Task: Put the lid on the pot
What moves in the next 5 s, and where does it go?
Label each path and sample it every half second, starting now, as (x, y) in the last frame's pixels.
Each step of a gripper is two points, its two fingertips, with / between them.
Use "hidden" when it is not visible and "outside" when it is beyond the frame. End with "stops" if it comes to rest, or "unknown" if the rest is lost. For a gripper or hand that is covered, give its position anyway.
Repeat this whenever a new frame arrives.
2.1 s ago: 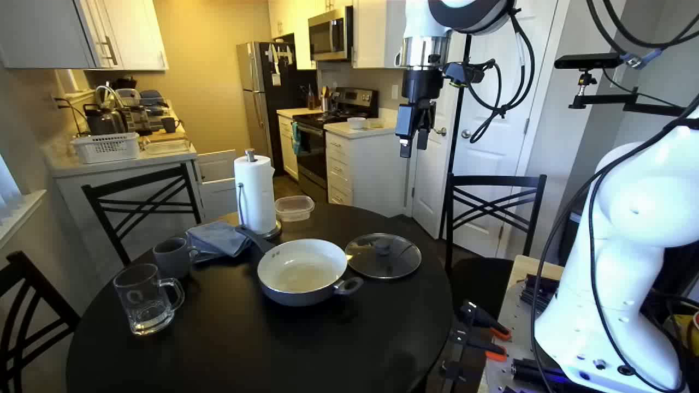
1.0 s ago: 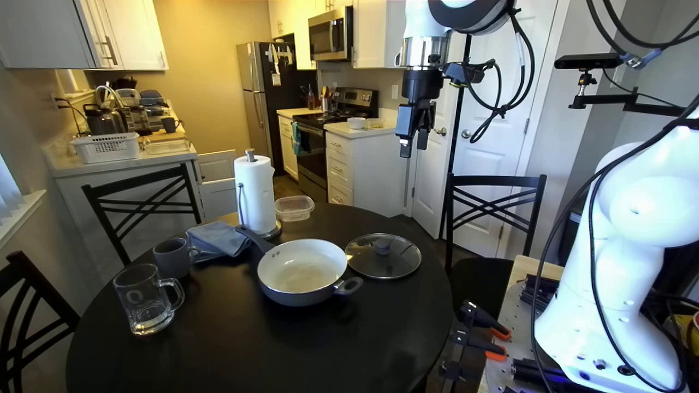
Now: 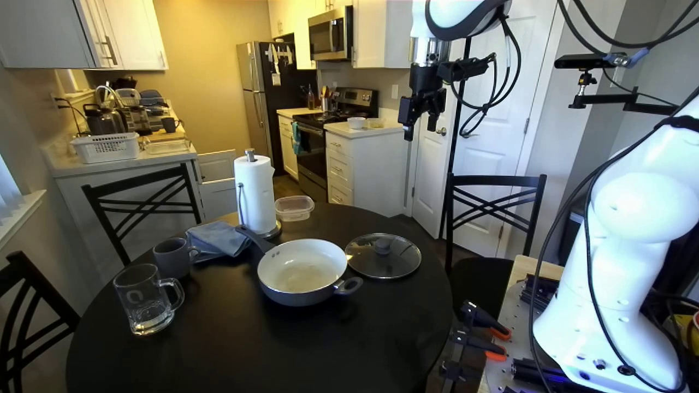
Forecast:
gripper: (431, 132)/(409, 140) (412, 151)/(392, 160) (411, 159)/(390, 168) (409, 158)/(389, 167) (399, 188)/(380, 192) (393, 212)/(377, 219) (395, 216)/(381, 225) (391, 221)/(378, 231) (389, 235)/(376, 247) stops

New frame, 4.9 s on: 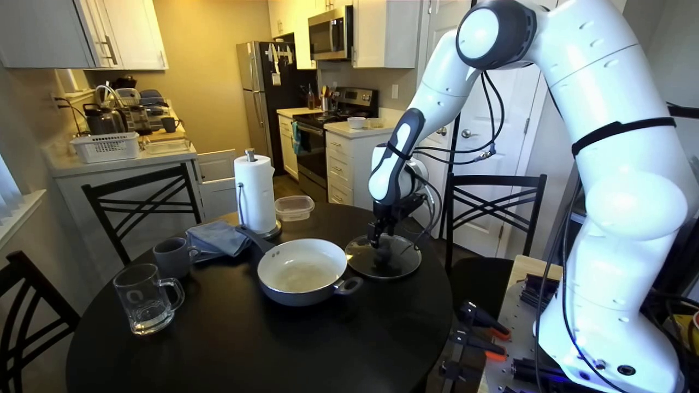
glass lid with knob: (383, 255) (383, 255) (383, 255) (383, 255) (383, 255) (383, 255) (382, 255) (382, 255) (381, 254) (379, 247) (376, 239)
gripper: (390, 237)/(376, 248) (390, 237)/(376, 247) (387, 240)/(373, 250) (388, 242)/(374, 251) (387, 244)/(376, 252) (385, 244)/(376, 251) (389, 242)/(376, 252) (387, 244)/(378, 251) (386, 244)/(378, 250) (385, 236)/(377, 243) (383, 218)/(375, 225)

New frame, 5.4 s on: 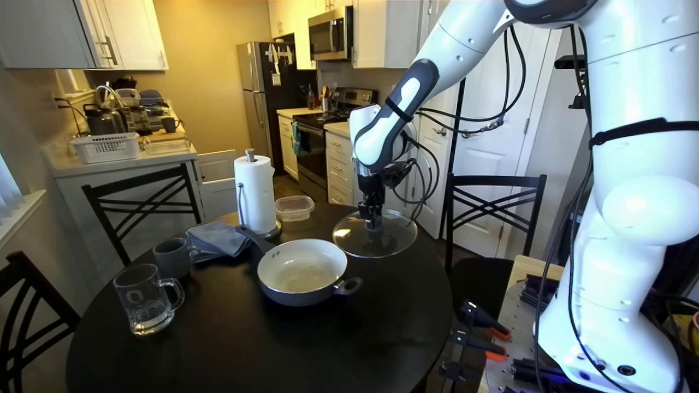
glass lid with knob: (375, 233) (354, 236) (335, 243) (318, 256) (307, 261) stops
gripper: (379, 219)/(372, 227) (361, 219)/(355, 228) (337, 227)/(331, 237) (319, 241)/(314, 252) (309, 246)/(304, 257) (306, 239)/(301, 250) (305, 243)/(300, 253) (307, 249)/(304, 259) (305, 247)/(302, 258) (306, 244)/(302, 255) (310, 243)/(306, 253)

